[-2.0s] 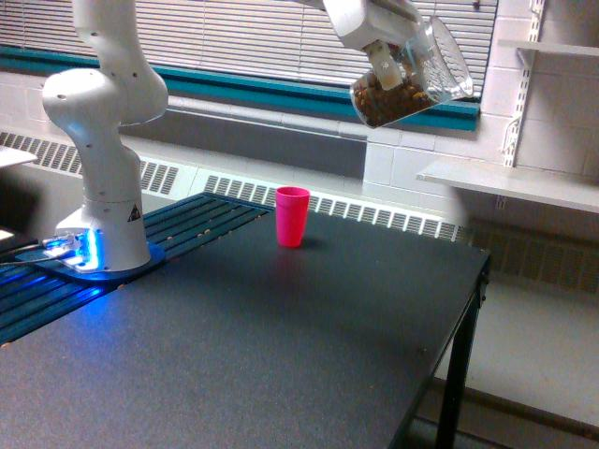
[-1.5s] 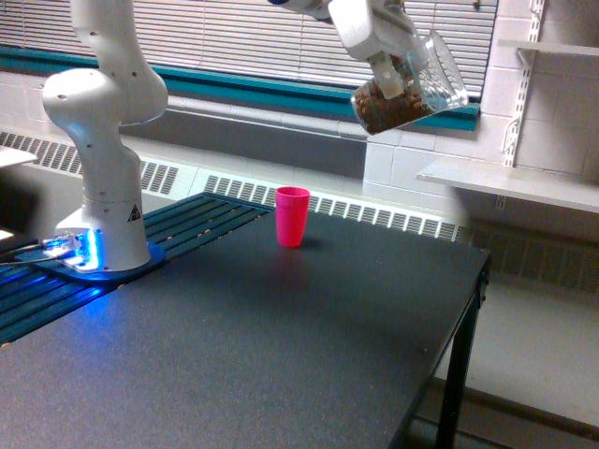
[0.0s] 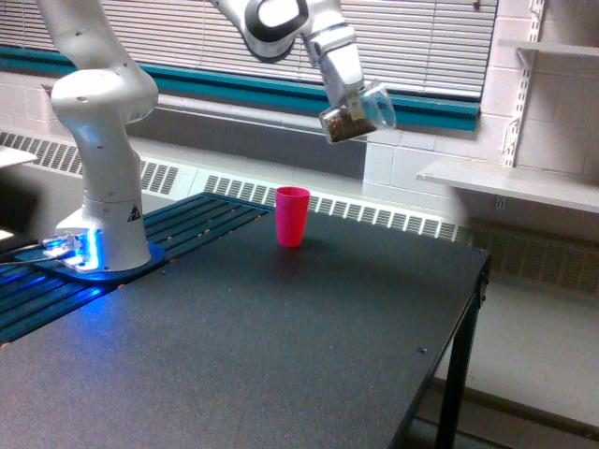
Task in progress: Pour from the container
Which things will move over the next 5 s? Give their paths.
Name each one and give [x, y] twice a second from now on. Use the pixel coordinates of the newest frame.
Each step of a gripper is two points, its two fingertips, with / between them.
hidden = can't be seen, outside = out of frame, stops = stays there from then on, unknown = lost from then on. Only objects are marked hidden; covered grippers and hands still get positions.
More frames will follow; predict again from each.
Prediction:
clear plastic cup: [358, 113] [336, 115] [321, 114] [311, 115] [303, 119] [297, 124] [294, 127] [293, 129] [293, 132] [293, 135] [292, 137]
robot gripper: [358, 118]/[350, 108] [337, 119]/[327, 109] [321, 119]/[312, 109] [310, 120]/[304, 110] [300, 124]/[299, 114] [290, 130]/[295, 118] [284, 134]/[294, 122] [283, 137]/[295, 125] [281, 140]/[296, 127] [279, 143]/[296, 130] [277, 145]/[295, 131]

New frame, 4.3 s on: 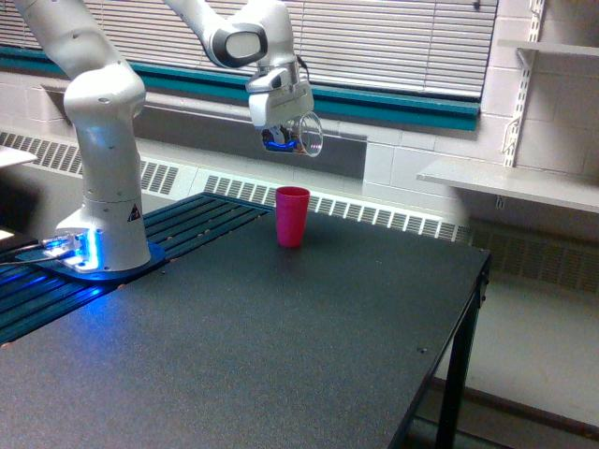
clear plastic cup: [293, 134] [292, 136] [291, 138] [290, 140] [281, 142] [272, 143] [273, 148] [273, 152] [274, 155] stops
robot gripper: [280, 142]/[297, 129] [278, 144]/[296, 131] [276, 147]/[295, 132] [274, 149]/[294, 134] [265, 150]/[285, 135] [256, 151]/[276, 136] [256, 155]/[277, 140] [256, 160]/[277, 144] [257, 162]/[278, 146] stops

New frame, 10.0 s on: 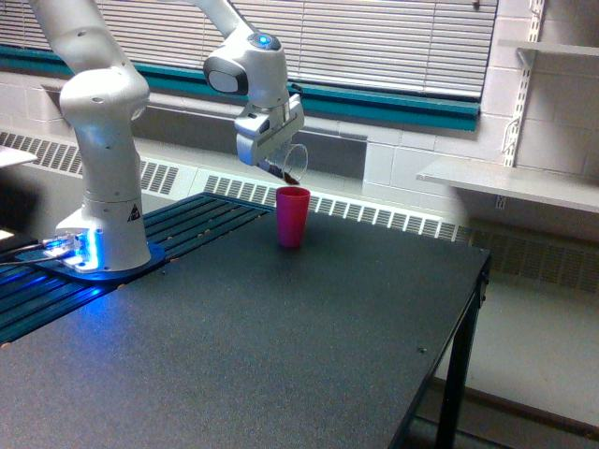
clear plastic cup: [285, 160] [284, 158] [283, 157] [283, 155] [284, 151] [285, 147] [283, 148] [282, 151] [283, 154] stops
robot gripper: [265, 168]/[286, 151] [265, 167]/[286, 149] [264, 165]/[285, 147] [264, 163]/[285, 144] [265, 159]/[285, 141] [265, 156]/[286, 138] [264, 156]/[285, 138] [263, 159]/[284, 142] [263, 162]/[284, 144] stops

